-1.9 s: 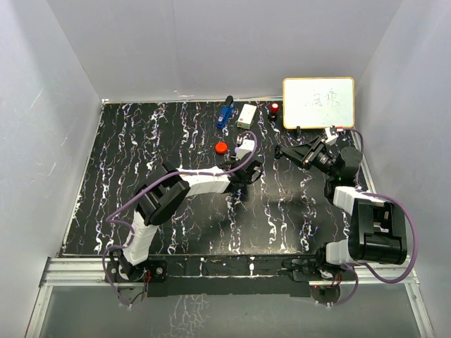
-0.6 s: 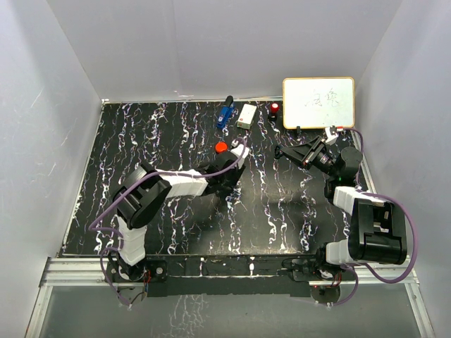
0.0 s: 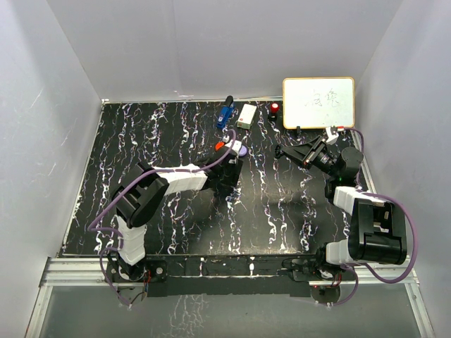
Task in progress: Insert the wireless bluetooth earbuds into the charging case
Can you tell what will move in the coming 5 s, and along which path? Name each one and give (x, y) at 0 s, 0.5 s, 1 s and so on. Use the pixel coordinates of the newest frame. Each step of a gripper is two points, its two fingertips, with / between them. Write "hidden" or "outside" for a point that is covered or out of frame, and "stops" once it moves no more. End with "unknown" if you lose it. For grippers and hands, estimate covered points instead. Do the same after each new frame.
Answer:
robot's left gripper: (227, 175)/(237, 179) (225, 176)/(235, 177) (226, 177)/(234, 177) (230, 178)/(238, 179) (236, 179)/(244, 180) (242, 179)/(249, 180) (245, 179)/(252, 181) (241, 180)/(249, 182) stops

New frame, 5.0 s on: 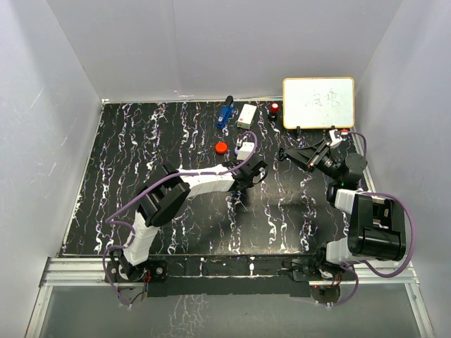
black charging case: (281, 154) (282, 154) (277, 156) (265, 162) (253, 166) (248, 164) stops
first black earbud: hidden hidden hidden hidden (229, 152) (239, 153) (242, 159) (244, 157) stops
robot's left gripper: (242, 180)/(245, 181) (243, 180)/(245, 180) (237, 181)/(240, 181) (234, 157)/(236, 157) (229, 149)/(230, 150) (238, 155)/(239, 156) (240, 158)/(242, 160) (243, 153)/(245, 155) (246, 154)/(247, 155) (246, 155)/(247, 157) (246, 157)/(247, 159)
robot's right gripper: (287, 152)/(286, 153) (287, 152)/(287, 153) (287, 152)/(287, 153) (275, 158)/(275, 159) (256, 164)/(256, 165) (252, 161)/(252, 163) stops

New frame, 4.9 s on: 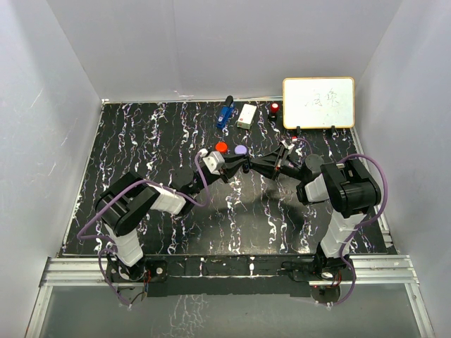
robot's left gripper: (246, 157)/(247, 159) (245, 158)/(247, 159) (245, 158)/(246, 159) (246, 158)/(247, 160) (245, 159)/(246, 161) (245, 160)/(246, 162) (245, 161)/(246, 163) (244, 161)/(246, 163) (244, 160)/(245, 163) (227, 150)/(234, 157) (219, 141)/(231, 144)
robot's right gripper: (251, 162)/(250, 164) (251, 162)/(250, 164) (251, 162)/(250, 164) (251, 162)/(250, 165) (251, 162)/(250, 164) (251, 162)/(250, 165) (251, 162)/(250, 165) (251, 162)/(250, 165) (250, 162)/(250, 165) (251, 163)/(250, 165) (253, 152)/(253, 154)

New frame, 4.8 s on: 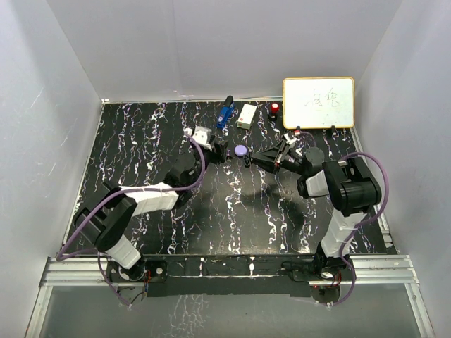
black charging case: (247, 160) (253, 157) (256, 158) (257, 159) stops
robot's left gripper: (217, 136)/(229, 140) (221, 156)/(235, 156) (223, 159)/(237, 157) (227, 157)/(241, 155) (235, 156)/(247, 156) (237, 156)/(249, 157) (240, 154)/(251, 155) (244, 159)/(254, 161) (242, 160)/(244, 160) (235, 163)/(236, 163) (200, 182)/(205, 182)
robot's right gripper: (252, 157)/(252, 159) (259, 152)/(259, 153) (260, 156)/(260, 157) (261, 155)/(261, 156) stops

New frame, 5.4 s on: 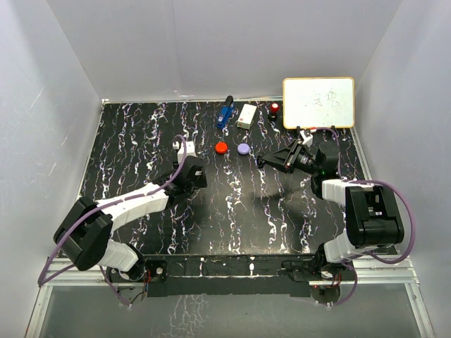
robot's left gripper: (193, 177)/(203, 176) (189, 190)/(199, 189) (192, 197)/(202, 196) (196, 191)/(206, 190) (199, 187)/(209, 187) (204, 176)/(215, 176) (195, 176)/(206, 179) (192, 180)/(202, 183) (191, 184)/(200, 186) stops

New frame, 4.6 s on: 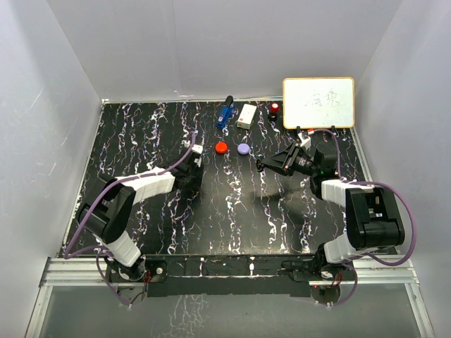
black charging case: (260, 165) (260, 165) (260, 165) (259, 165) (255, 167) (245, 169) (241, 167) (239, 165) stops
second black earbud: hidden hidden hidden hidden (209, 153) (222, 151) (236, 154) (241, 156) stops
robot's left gripper: (192, 184)/(199, 185) (194, 183)/(198, 184) (194, 183)/(199, 184) (195, 182)/(198, 183) (206, 155)/(208, 155) (221, 147)/(223, 148) (239, 156)/(240, 158) (240, 154)/(241, 156) stops
robot's right gripper: (263, 161)/(263, 163) (263, 161)/(263, 163) (263, 161)/(263, 163) (263, 162)/(263, 163) (260, 163)/(260, 164) (247, 167)/(247, 168) (244, 164)/(244, 166) stops

